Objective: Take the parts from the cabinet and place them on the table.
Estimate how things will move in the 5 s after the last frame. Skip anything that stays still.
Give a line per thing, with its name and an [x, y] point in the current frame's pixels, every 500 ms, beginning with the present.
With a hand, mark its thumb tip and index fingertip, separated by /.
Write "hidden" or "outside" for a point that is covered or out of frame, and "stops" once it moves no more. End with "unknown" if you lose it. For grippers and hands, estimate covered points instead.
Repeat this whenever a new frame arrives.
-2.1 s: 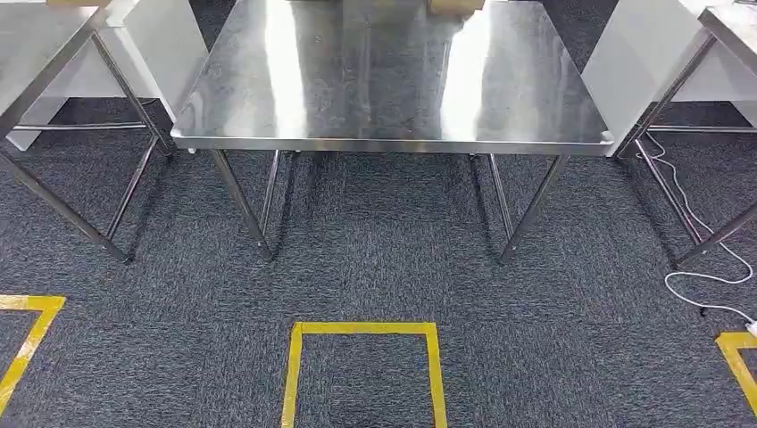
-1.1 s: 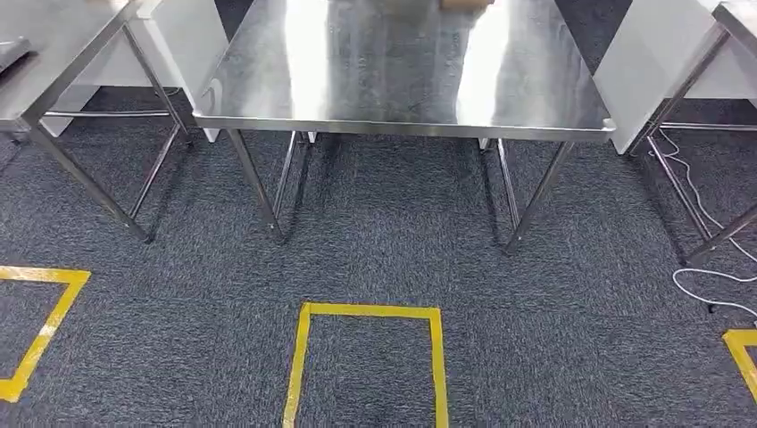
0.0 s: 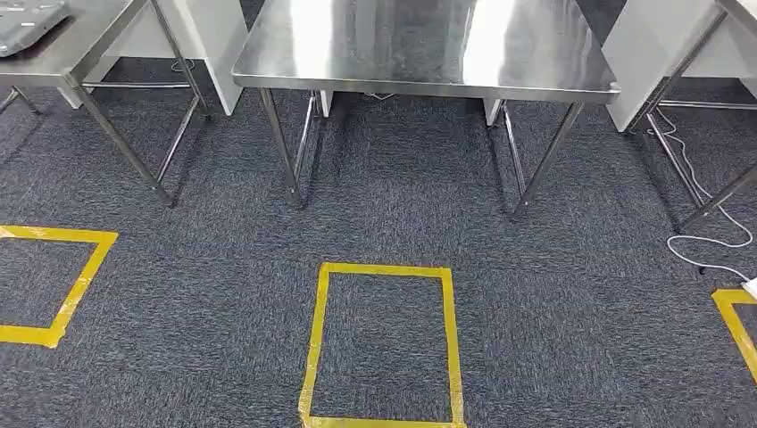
left hand: outside outside outside outside outside outside outside outside [688, 197]/[683, 196] [627, 165]/[622, 164] [557, 142]/[552, 140]

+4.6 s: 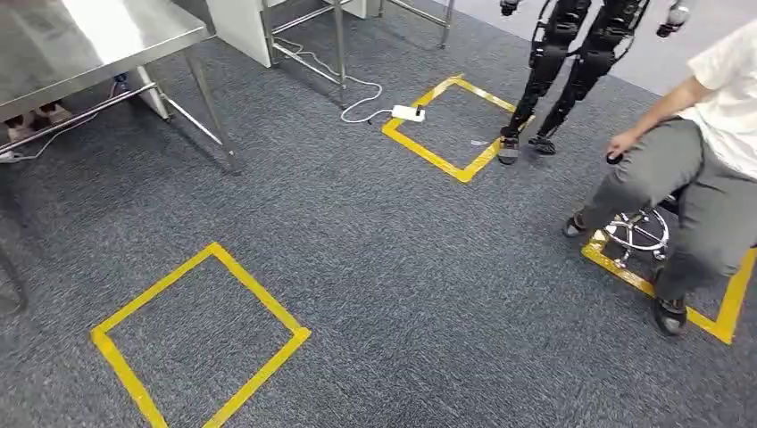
left hand: [612, 157]/[607, 156] [543, 138]/[539, 136] [475, 119]/[470, 117] [407, 99]/[402, 97] [354, 96]/[348, 93] [278, 106]/[272, 104] [218, 115]/[211, 112] [136, 145]/[130, 145] outside outside outside
right hand: outside outside outside [526, 119]/[528, 125] [468, 103]/[470, 109] [392, 97]/[395, 102] [334, 95]/[337, 99] [257, 109]/[261, 112] [190, 132]/[196, 135] [121, 158]/[129, 160] [45, 195]/[53, 198]

